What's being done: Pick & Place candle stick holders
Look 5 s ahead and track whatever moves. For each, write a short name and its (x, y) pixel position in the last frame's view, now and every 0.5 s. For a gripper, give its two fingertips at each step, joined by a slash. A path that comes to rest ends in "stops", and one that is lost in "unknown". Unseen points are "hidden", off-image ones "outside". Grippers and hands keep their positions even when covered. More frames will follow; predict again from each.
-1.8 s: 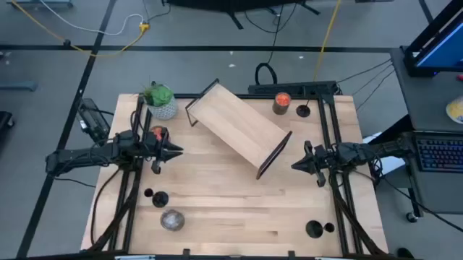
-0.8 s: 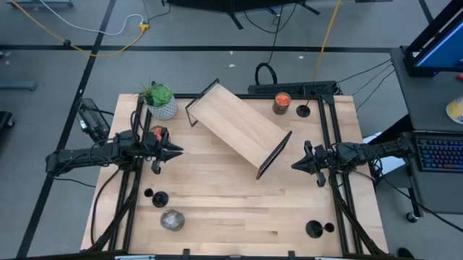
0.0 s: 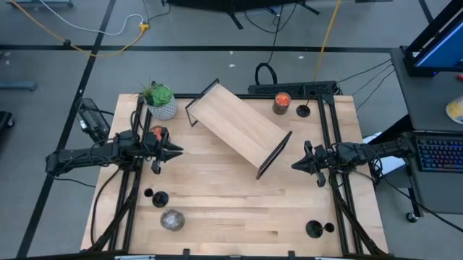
robot's left gripper: (183, 150)/(183, 153) (183, 150)/(183, 153) (183, 150)/(183, 153) (183, 150)/(183, 153) (183, 143)/(183, 146) (182, 137)/(182, 140) stops
robot's right gripper: (291, 167)/(291, 167) (291, 167)/(291, 167) (291, 167)/(291, 167) (293, 157)/(293, 156) (309, 121)/(309, 121) (319, 96)/(319, 96) (313, 84)/(313, 84) (298, 85)/(298, 85) (304, 89)/(304, 89) (310, 86)/(310, 86) (311, 85)/(311, 85)

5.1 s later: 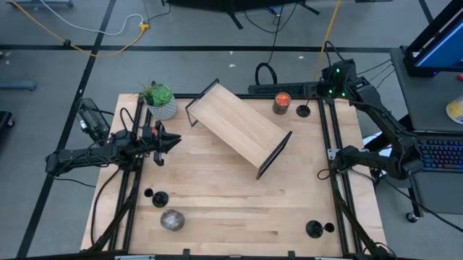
robot's right gripper: (310, 86)/(312, 86) (313, 90)/(314, 89) (310, 88)/(317, 87) (311, 87)/(318, 87) (311, 87)/(319, 86) (312, 90)/(319, 89) (312, 90)/(319, 89) (312, 90)/(320, 89) (311, 92)/(319, 91) (312, 93)/(316, 93) (311, 96)/(311, 96)

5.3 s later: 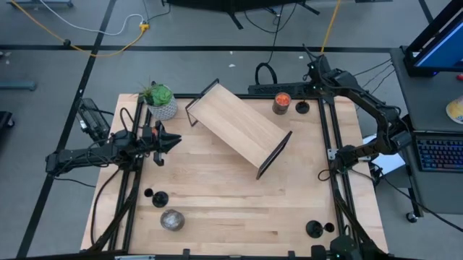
black candlestick holder: (304, 101) (304, 101) (304, 101) (304, 101) (304, 101) (304, 100) (303, 100) (303, 100) (304, 100) (305, 97) (306, 92)
robot's left gripper: (181, 136)/(181, 140) (181, 136)/(181, 140) (181, 135)/(181, 139) (175, 131)/(175, 135) stops

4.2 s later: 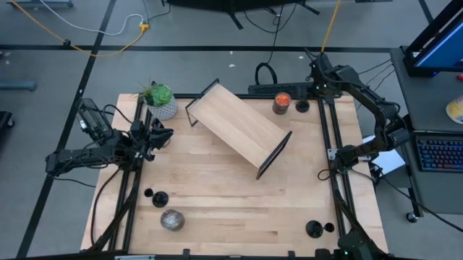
black candlestick holder: (304, 100) (305, 95) (307, 90) (300, 96) (281, 117) (277, 124) (280, 127) (282, 129) (280, 130) stops
robot's right gripper: (313, 98)/(313, 98) (314, 98)/(315, 98) (322, 92)/(322, 92) (311, 87)/(311, 87) (292, 107)/(292, 107) (290, 113)/(290, 113) (293, 120)/(294, 120) (293, 119)/(294, 119) (287, 117)/(289, 116) (285, 113)/(287, 113) (313, 97)/(313, 97)

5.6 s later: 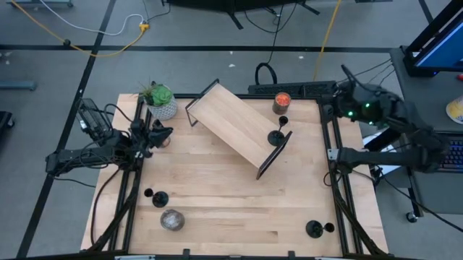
robot's left gripper: (173, 129)/(172, 131) (173, 130)/(172, 132) (169, 127)/(168, 129) (174, 131)/(174, 133) (177, 147)/(177, 149) (165, 175)/(167, 177) (154, 181)/(156, 182) (148, 196)/(150, 198) (143, 187)/(149, 191) stops
robot's right gripper: (314, 100)/(314, 100) (310, 109)/(310, 109) (311, 119)/(311, 119) (304, 127)/(304, 127) (300, 129)/(300, 129) (297, 131)/(297, 131) stops

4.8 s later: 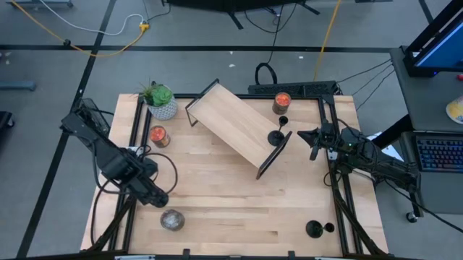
black candlestick holder: (157, 197) (157, 197) (157, 197) (157, 197) (162, 195) (173, 190) (185, 185) (211, 183) (239, 178) (253, 165) (256, 163)
robot's left gripper: (140, 188)/(147, 193) (142, 186)/(149, 191) (142, 188)/(148, 193) (145, 191)/(148, 194) (146, 190)/(147, 191) (144, 183)/(145, 183) (164, 176)/(164, 177) (202, 177)/(202, 178) (229, 168)/(230, 168) (236, 154)/(236, 154) (240, 153)/(240, 154)
robot's right gripper: (297, 132)/(297, 132) (297, 132)/(297, 132) (297, 132)/(297, 132) (297, 132)/(297, 132) (297, 132)/(297, 132) (297, 133)/(297, 133) (297, 139)/(297, 139) (299, 145)/(299, 145) (294, 163)/(294, 163) (279, 165)/(279, 165) (266, 165)/(264, 160)

